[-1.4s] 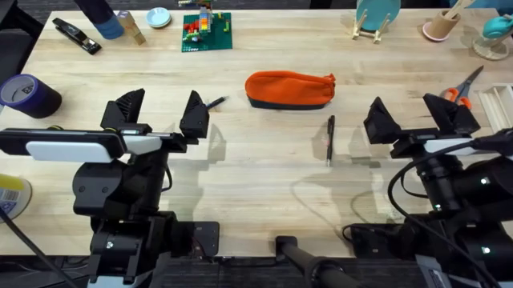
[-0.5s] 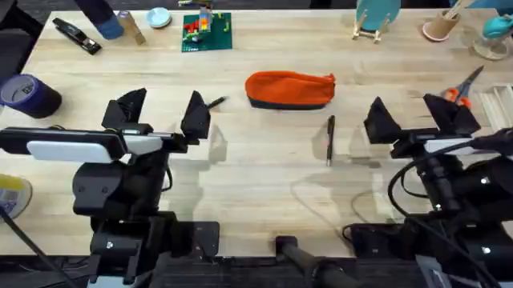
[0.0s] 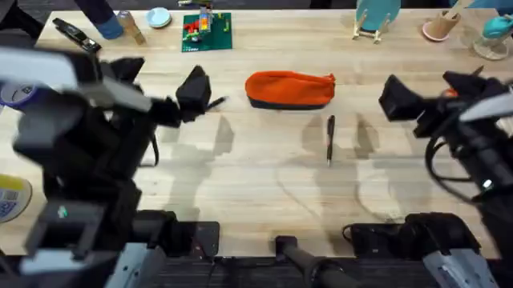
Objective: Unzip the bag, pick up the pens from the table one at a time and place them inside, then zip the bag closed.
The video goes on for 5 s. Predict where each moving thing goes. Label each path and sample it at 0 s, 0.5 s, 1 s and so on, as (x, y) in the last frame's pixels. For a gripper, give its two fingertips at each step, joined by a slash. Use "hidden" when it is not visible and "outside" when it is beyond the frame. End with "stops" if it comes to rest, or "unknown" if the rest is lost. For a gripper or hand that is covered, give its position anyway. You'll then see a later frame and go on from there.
robot's left gripper: (144, 59)/(193, 65) (191, 12)/(231, 38) (215, 9)/(244, 48) (226, 28)/(248, 63) (227, 33)/(248, 69) (232, 43)/(249, 76) (245, 52)/(257, 83) (250, 63)/(260, 91) (254, 65)/(263, 93) (258, 75)/(260, 82) (260, 78)/(260, 78)
robot's right gripper: (395, 77)/(445, 74) (393, 44)/(443, 42) (389, 24)/(436, 21) (388, 24)/(435, 22) (388, 25)/(435, 23) (388, 25)/(435, 23) (388, 25)/(435, 23) (388, 25)/(435, 23) (388, 25)/(435, 23) (388, 25)/(435, 23) (386, 31)/(432, 29)

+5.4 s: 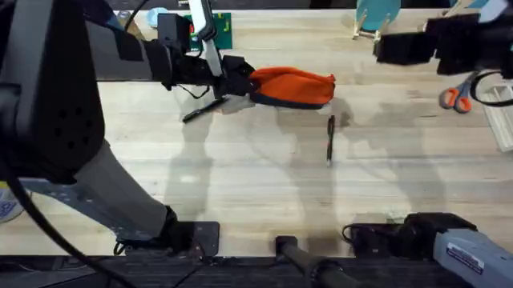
robot's right gripper: (379, 47)/(422, 42) (381, 72)/(424, 43) (377, 60)/(415, 25) (391, 49)/(410, 25) (373, 76)/(385, 47) (359, 94)/(367, 63) (359, 94)/(367, 62) (356, 94)/(363, 62) (337, 97)/(341, 62) (329, 99)/(333, 68) (328, 97)/(331, 70)

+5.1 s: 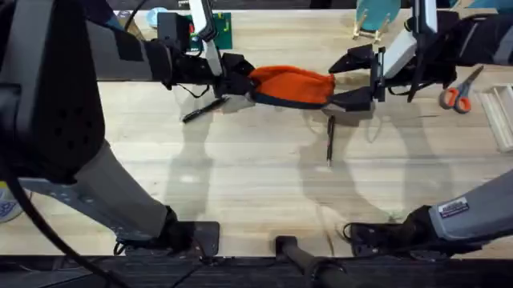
orange zippered pencil bag: (291, 87) (291, 87) (290, 87) (290, 87) (296, 86) (305, 84) (309, 83) (298, 89) stops
robot's left gripper: (259, 76)/(260, 78) (259, 76)/(260, 78) (259, 76)/(260, 78) (259, 76)/(260, 77) (263, 78)/(263, 78) (268, 79)/(268, 79) (270, 79)/(270, 79) (263, 77)/(263, 77) stops
robot's right gripper: (328, 95)/(331, 72) (328, 89)/(330, 76) (330, 80)/(330, 80) (330, 80)/(330, 80) (338, 71)/(338, 71) (350, 64)/(350, 64) (357, 62)/(357, 62) (374, 57)/(374, 57) (372, 63)/(377, 49) (370, 71)/(380, 42) (367, 73)/(375, 46)

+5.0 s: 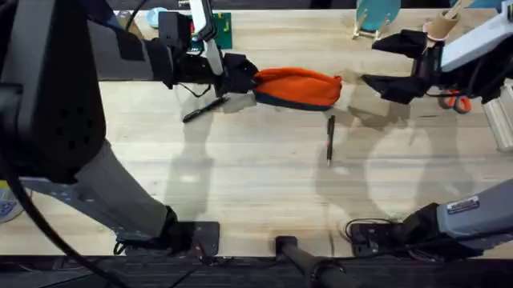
robot's right gripper: (367, 73)/(375, 46) (350, 39)/(360, 33) (340, 31)/(361, 47) (341, 35)/(362, 58) (329, 50)/(355, 67) (319, 62)/(346, 78) (316, 63)/(343, 79) (320, 72)/(338, 82) (331, 79)/(331, 79) (331, 78)/(331, 78) (335, 65)/(335, 65)

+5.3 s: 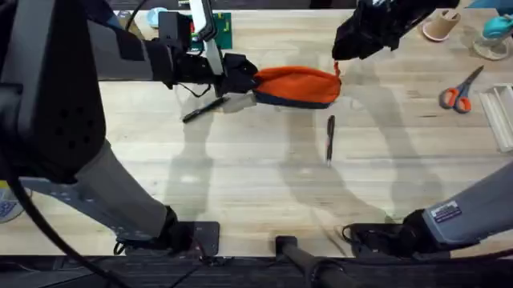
robot's right gripper: (336, 55)/(336, 55) (337, 50)/(337, 50) (331, 40)/(346, 49) (340, 44)/(374, 63) (344, 45)/(378, 70) (340, 47)/(372, 71) (329, 60)/(357, 83) (323, 62)/(351, 85) (323, 70)/(340, 84) (336, 81)/(337, 81) (341, 82)/(341, 82)

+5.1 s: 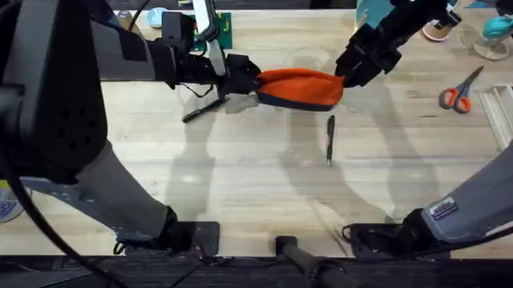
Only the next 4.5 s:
robot's right gripper: (342, 82)/(342, 82) (346, 74)/(346, 74) (350, 69)/(350, 69) (352, 69)/(352, 69) (353, 69)/(353, 69) (353, 68)/(353, 68) (346, 64)/(346, 64) (342, 60)/(342, 60) (333, 57)/(333, 57) (322, 54)/(322, 54)

